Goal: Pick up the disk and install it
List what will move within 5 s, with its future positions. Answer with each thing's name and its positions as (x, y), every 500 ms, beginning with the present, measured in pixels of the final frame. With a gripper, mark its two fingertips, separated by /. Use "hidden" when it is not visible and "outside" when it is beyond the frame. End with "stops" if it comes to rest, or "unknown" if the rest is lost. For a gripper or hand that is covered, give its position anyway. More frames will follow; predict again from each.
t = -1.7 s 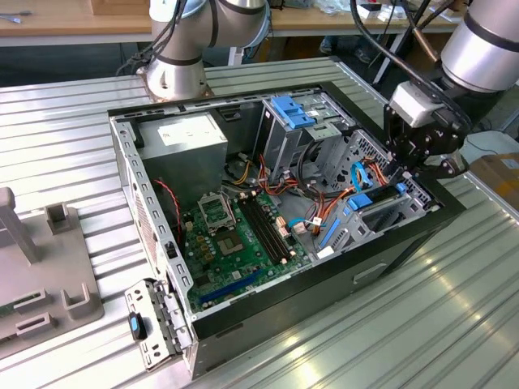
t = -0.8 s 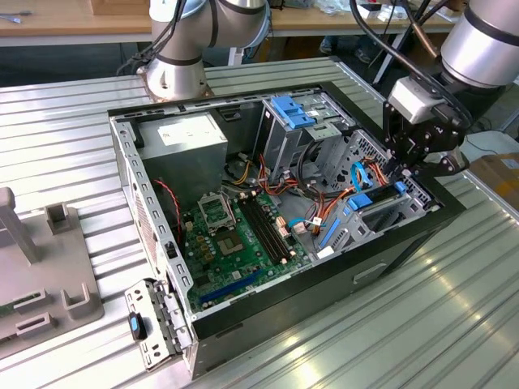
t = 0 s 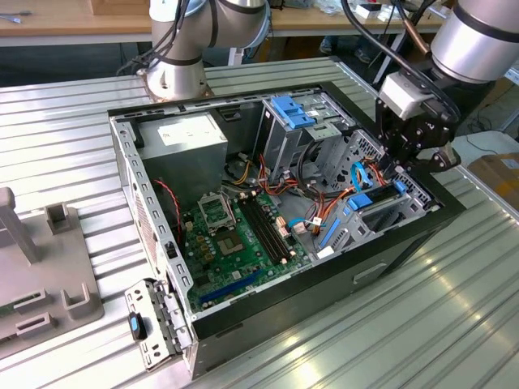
gripper: (384, 167)/(390, 174) (379, 164)/(385, 170) (383, 163)/(389, 170) (383, 163)/(389, 170) (383, 163)/(389, 170) (383, 163)/(389, 170) (384, 165)/(390, 172) (376, 174)/(382, 181) (371, 180)/(377, 187) stops

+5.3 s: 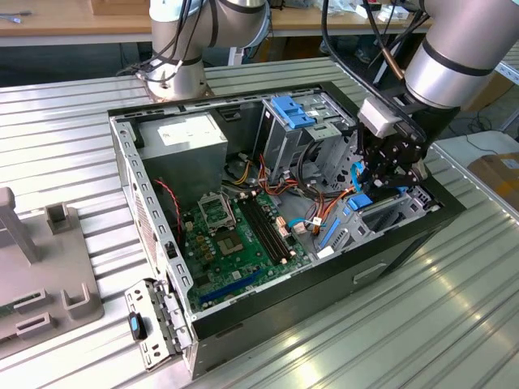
gripper: (366, 181)/(371, 188) (366, 181)/(371, 188) (368, 184)/(368, 184) (369, 183)/(369, 184) (373, 176)/(374, 176) (379, 170)/(379, 170) (379, 170)/(380, 171) (384, 167)/(385, 168) (386, 171)/(386, 171) (384, 169)/(389, 174) (379, 162)/(393, 178)

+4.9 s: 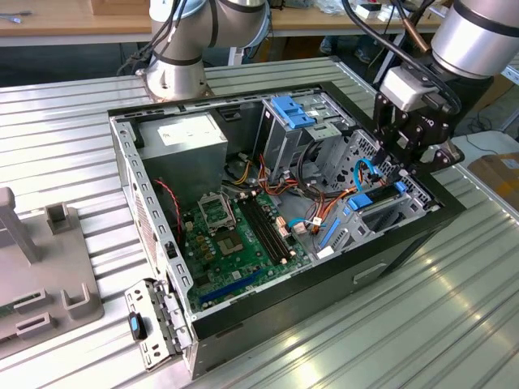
gripper: (380, 163)/(394, 179) (379, 166)/(393, 182) (379, 168)/(392, 184) (378, 170)/(391, 186) (378, 170)/(391, 186) (376, 170)/(389, 186) (376, 170)/(389, 186) (382, 178)/(382, 178) (382, 178)/(382, 178) (387, 171)/(387, 171) (392, 166)/(392, 166)

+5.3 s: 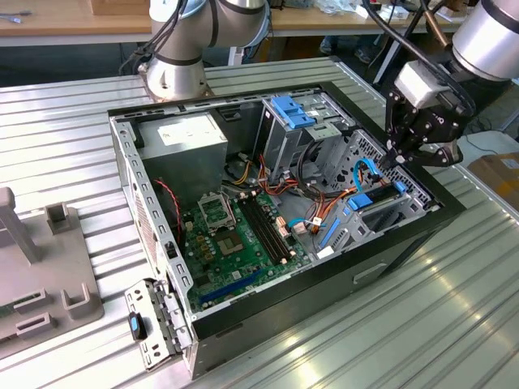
gripper: (390, 163)/(390, 164) (392, 170)/(392, 170) (390, 173)/(390, 174) (390, 174)/(390, 174) (390, 174)/(390, 174) (384, 166)/(391, 177) (380, 170)/(387, 181) (379, 172)/(385, 183) (379, 172)/(385, 183) (379, 172)/(385, 183) (381, 176)/(383, 179)

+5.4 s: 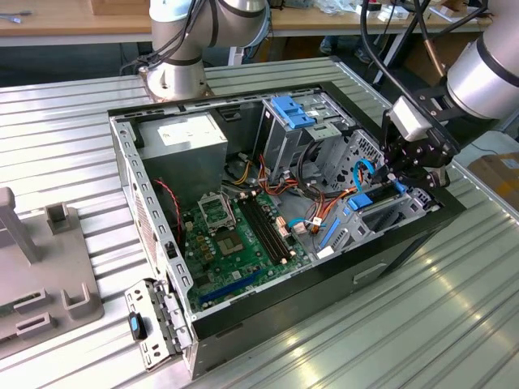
blue SATA data cable: (364, 174) (365, 174) (365, 174) (366, 174) (368, 174) (373, 176) (375, 177) (374, 177) (369, 175) (365, 173) (365, 173)
gripper: (382, 178)/(382, 178) (382, 177)/(382, 178) (389, 182)/(389, 182) (389, 181)/(389, 181) (394, 174)/(394, 175) (404, 182)/(404, 182) (411, 189)/(411, 189) (411, 188)/(412, 189) (405, 183)/(409, 187) (394, 170)/(397, 174) (388, 162)/(391, 166)

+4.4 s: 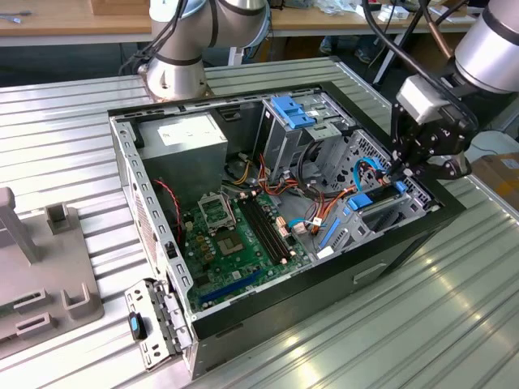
gripper: (396, 173)/(399, 177) (388, 163)/(391, 167) (387, 161)/(391, 167) (379, 163)/(393, 185) (381, 166)/(390, 182) (383, 172)/(387, 177) (384, 173)/(386, 176) (386, 176)/(388, 179) (389, 180)/(391, 183) stops

